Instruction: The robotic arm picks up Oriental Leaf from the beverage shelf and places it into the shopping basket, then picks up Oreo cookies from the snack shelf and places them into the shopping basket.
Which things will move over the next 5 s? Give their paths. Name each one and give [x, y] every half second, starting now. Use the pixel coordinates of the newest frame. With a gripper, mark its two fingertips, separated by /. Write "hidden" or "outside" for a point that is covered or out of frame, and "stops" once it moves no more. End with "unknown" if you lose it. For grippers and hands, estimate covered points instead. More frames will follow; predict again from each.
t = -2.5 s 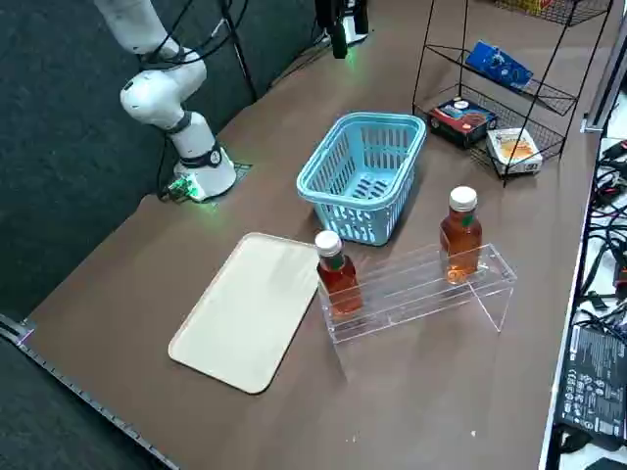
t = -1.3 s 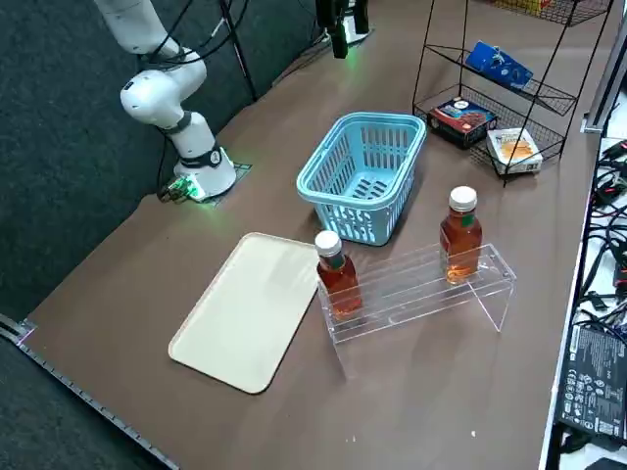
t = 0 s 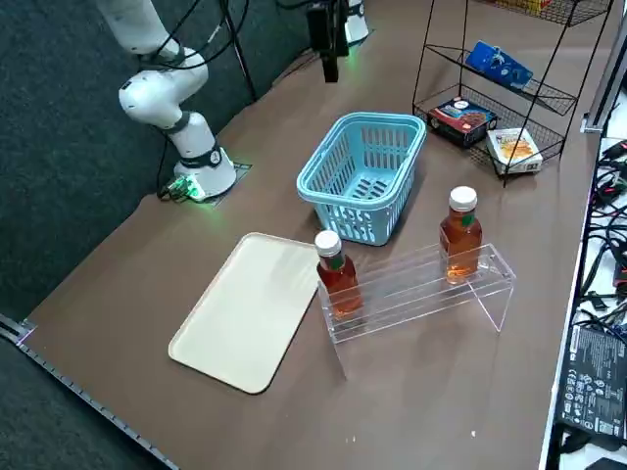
gripper: [334, 76]/[347, 52] [318, 139]/[320, 110] [324, 183]/[316, 152] [331, 214]/[321, 181] [344, 253]/[334, 216] [340, 262]/[330, 224] [340, 264]/[330, 226] [337, 270]/[328, 233] stops

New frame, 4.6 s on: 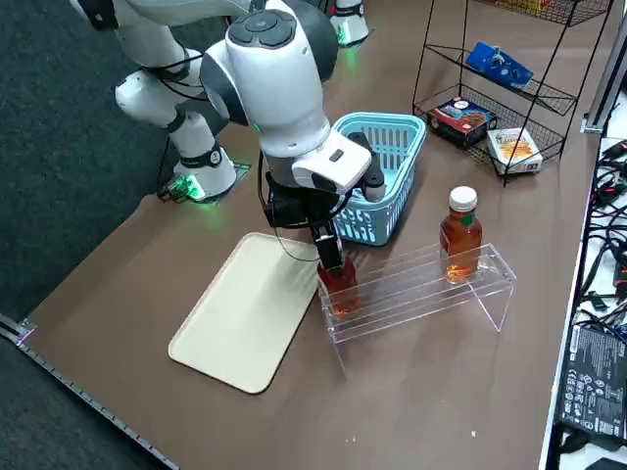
tea bottle with white cap: [338, 276] [338, 276] [338, 276] [339, 275] [335, 265] [325, 233] [318, 196] [324, 150] [335, 111] [340, 128] [345, 145]
gripper: [335, 273]/[326, 236] [336, 274]/[327, 237] [336, 271]/[329, 243] [336, 269]/[330, 247] [337, 266]/[331, 244] [324, 221]/[318, 200] [310, 177]/[305, 158] [317, 133]/[318, 114] [329, 93]/[340, 77] [335, 99]/[346, 84] [343, 129]/[353, 115]

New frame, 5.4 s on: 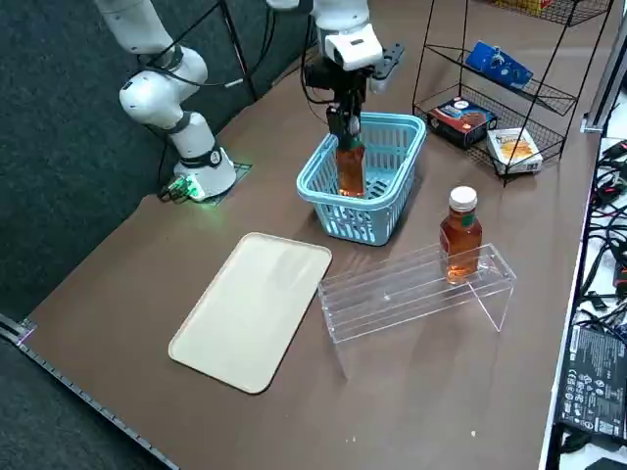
tea bottle with white cap: [350, 160] [357, 177] [360, 187] stops
gripper: [347, 152]/[356, 137] [355, 168]/[363, 154] [359, 182]/[367, 168] [358, 182]/[371, 159] [352, 148]/[366, 125] [342, 115]/[358, 93] [347, 109]/[364, 86] [382, 79]/[381, 59] [406, 58]/[391, 40] [423, 52]/[401, 34] [437, 53]/[411, 38]

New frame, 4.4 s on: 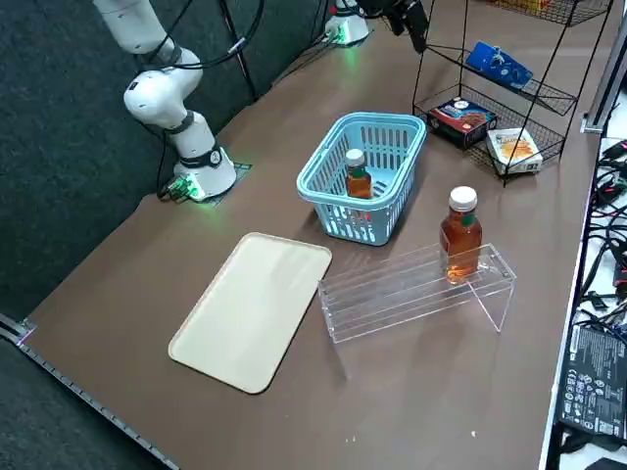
gripper: [420, 52]/[399, 34] [436, 53]/[410, 38] [444, 52]/[416, 38] [455, 57]/[428, 42] [462, 62]/[437, 47] [465, 67]/[440, 52] [476, 64]/[451, 49] [486, 62]/[460, 48] [492, 60]/[465, 47] [494, 62]/[467, 49] [498, 64]/[471, 51]

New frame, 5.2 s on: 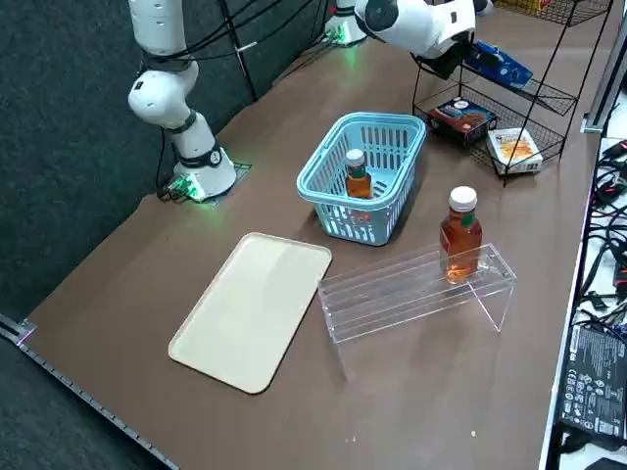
blue Oreo cookie box: [499, 66] [499, 65] [499, 65] [500, 64] [504, 57] [495, 50] [473, 44] [445, 41] [412, 44] [393, 52] [379, 63]
gripper: [499, 65]/[472, 51] [498, 64]/[475, 53] [498, 64]/[477, 53] [498, 62]/[479, 53] [503, 54]/[484, 45] [499, 46]/[479, 38] [472, 41]/[453, 33] [440, 36]/[420, 27] [411, 39]/[391, 27] [393, 42]/[376, 27] [377, 53]/[370, 35]

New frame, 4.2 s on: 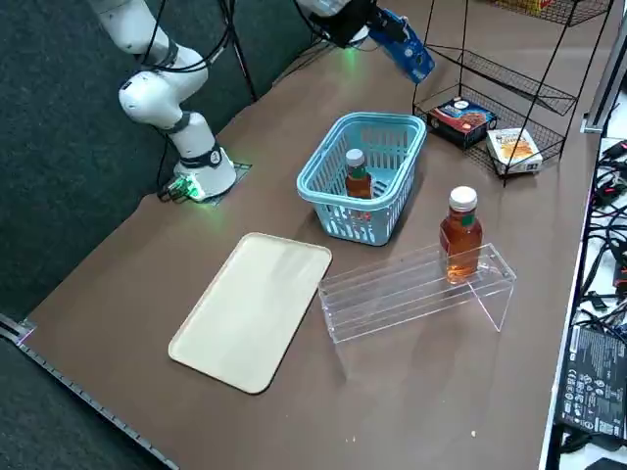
blue Oreo cookie box: [402, 45] [388, 56] [375, 66] [365, 81] [375, 116] [381, 142] [384, 157] stops
gripper: [404, 40]/[384, 28] [388, 46]/[373, 29] [373, 53]/[369, 35] [362, 62]/[368, 46] [373, 99]/[380, 84] [384, 132]/[390, 117] [384, 147]/[389, 131] [384, 146]/[393, 122] [377, 96]/[389, 72] [351, 63]/[366, 40] [326, 56]/[349, 33]

